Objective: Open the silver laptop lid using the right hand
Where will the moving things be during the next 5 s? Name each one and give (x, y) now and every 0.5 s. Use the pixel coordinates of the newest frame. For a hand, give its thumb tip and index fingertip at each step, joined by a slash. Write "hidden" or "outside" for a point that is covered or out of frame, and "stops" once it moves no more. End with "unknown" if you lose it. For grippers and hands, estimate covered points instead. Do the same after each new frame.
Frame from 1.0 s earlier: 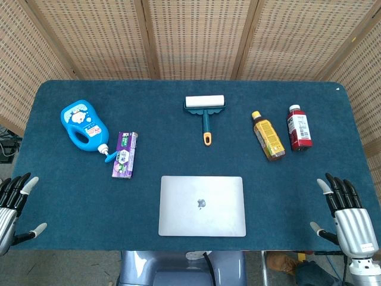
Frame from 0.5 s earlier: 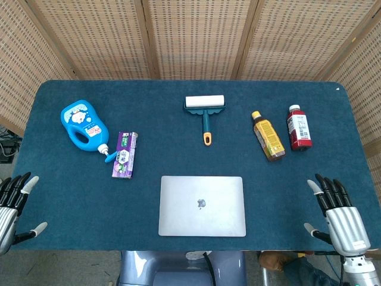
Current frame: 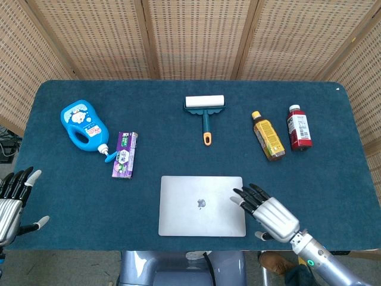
silver laptop: (202, 206) (202, 206) (202, 206) (202, 206) (202, 206) (201, 205) (199, 199) (207, 180) (213, 176) (213, 174) (214, 172)
left robot hand: (48, 217)/(40, 171) (48, 216)/(39, 169) (45, 216)/(35, 169) (42, 215)/(32, 168) (42, 215)/(30, 168) (42, 214)/(30, 167) (42, 214)/(31, 167) (43, 215)/(33, 168) (46, 216)/(39, 169) (84, 210)/(97, 168) (121, 195)/(144, 176)
right robot hand: (256, 234)/(231, 198) (218, 246)/(185, 221) (201, 241)/(175, 222) (193, 238)/(170, 220) (189, 235)/(167, 219) (189, 233)/(166, 215) (188, 226)/(164, 212) (196, 197)/(173, 184) (206, 186)/(186, 170) (208, 181)/(189, 162) (211, 178)/(193, 157)

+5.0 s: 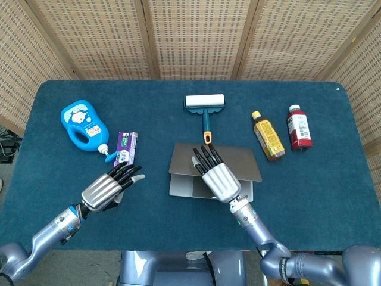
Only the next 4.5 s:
silver laptop: (214, 172) (214, 171) (213, 170) (214, 170) (214, 170) (215, 169) (215, 162) (217, 156) stops
left robot hand: (121, 195)/(144, 176) (143, 196)/(164, 184) (161, 197)/(174, 187) (165, 195)/(180, 187) (166, 195)/(181, 187) (167, 195)/(182, 187) (167, 195)/(182, 186) (166, 193)/(182, 185) (160, 190)/(177, 178) (153, 185)/(173, 169)
right robot hand: (211, 178)/(193, 157) (211, 176)/(193, 155) (209, 176)/(190, 155) (211, 175)/(192, 154) (218, 169)/(200, 147) (236, 150)/(223, 129) (254, 133)/(247, 112) (260, 123)/(255, 101) (268, 125)/(263, 99) (280, 130)/(274, 101)

